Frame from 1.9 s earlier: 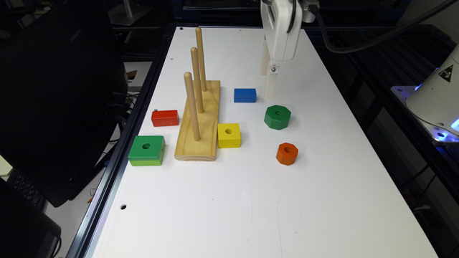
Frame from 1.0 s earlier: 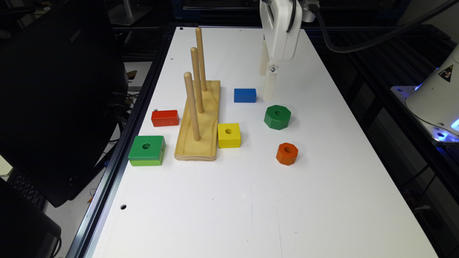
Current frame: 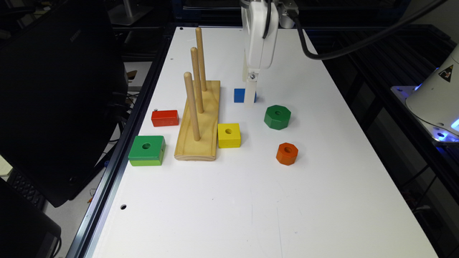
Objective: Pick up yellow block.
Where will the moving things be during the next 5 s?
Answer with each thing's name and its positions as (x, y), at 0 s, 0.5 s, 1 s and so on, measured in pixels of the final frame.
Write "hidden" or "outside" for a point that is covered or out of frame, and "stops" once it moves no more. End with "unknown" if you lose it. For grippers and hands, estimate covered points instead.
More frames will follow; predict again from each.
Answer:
gripper: (246, 88) (241, 92) (228, 100) (223, 101) (215, 113) (215, 113) (216, 118) (216, 123) (217, 125) (217, 125) (222, 126)

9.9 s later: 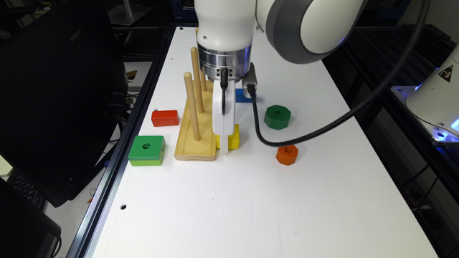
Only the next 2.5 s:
yellow block: (227, 136) (227, 129) (228, 116) (231, 96) (233, 83) (235, 70)
gripper: (223, 133) (223, 124) (224, 111) (226, 94) (227, 77) (229, 74)

